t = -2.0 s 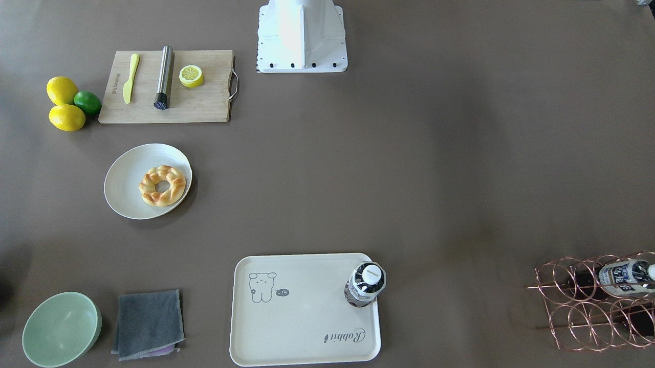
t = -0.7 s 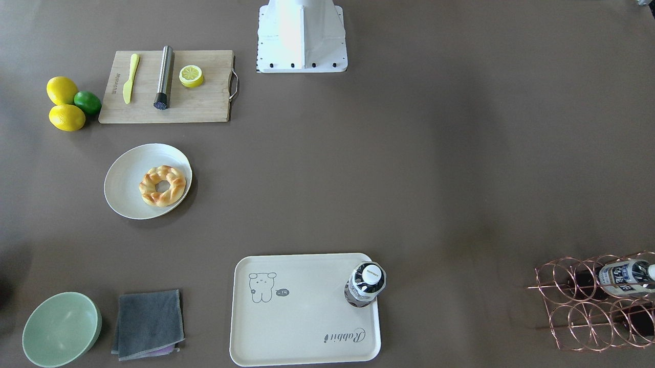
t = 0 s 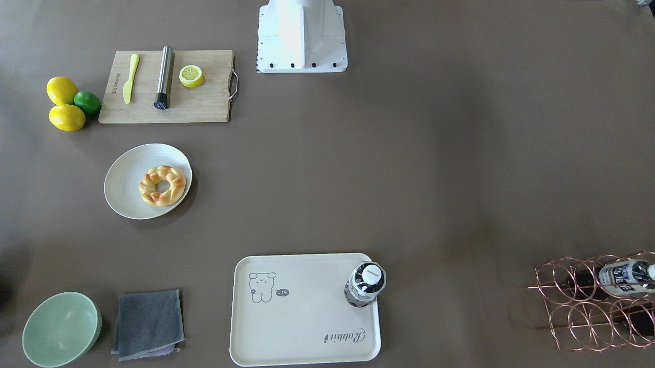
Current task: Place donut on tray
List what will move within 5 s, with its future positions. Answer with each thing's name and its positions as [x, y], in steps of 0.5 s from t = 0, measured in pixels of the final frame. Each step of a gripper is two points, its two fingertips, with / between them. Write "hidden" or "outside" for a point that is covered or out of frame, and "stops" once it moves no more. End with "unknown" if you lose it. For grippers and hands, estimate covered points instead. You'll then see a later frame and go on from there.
black robot gripper: outside outside outside outside outside outside outside [12, 155]/[21, 173] [58, 155]/[64, 170] [104, 154]/[108, 168] [118, 157]/[120, 170]

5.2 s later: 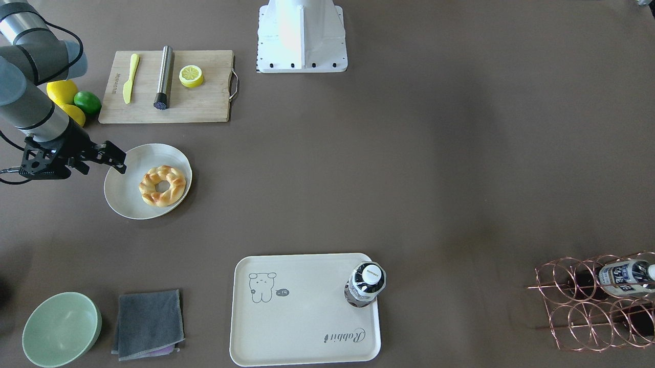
white round plate: [148, 181] [148, 181] [151, 180] [154, 178] [199, 236] [233, 270] [260, 290] [285, 309] stops
golden braided donut: [162, 186] [162, 186] [166, 184] [170, 181] [213, 242] [246, 277] [270, 299] [294, 319] stops
black robot gripper: [123, 158]/[124, 171] [123, 173]/[123, 177] [119, 172]/[119, 176] [115, 170]/[114, 173] [161, 214]/[160, 217] [200, 241]/[198, 244] [230, 257]/[229, 260] [259, 272]/[257, 275] [231, 265]/[230, 269] [196, 255]/[195, 261] [157, 243]/[157, 251]

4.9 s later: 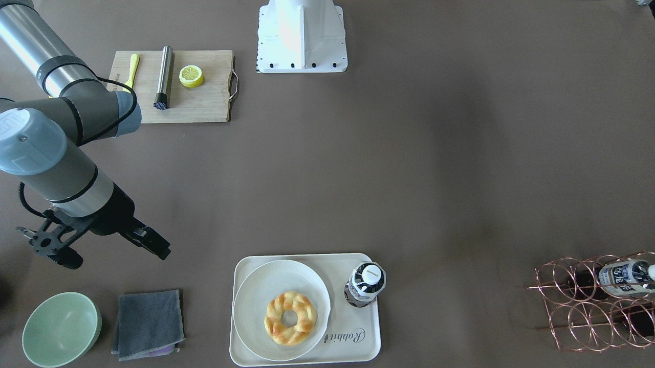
black robot gripper: [166, 247]/[166, 255] [102, 216]/[100, 225] [39, 184]/[34, 195] outside outside outside outside outside outside outside outside

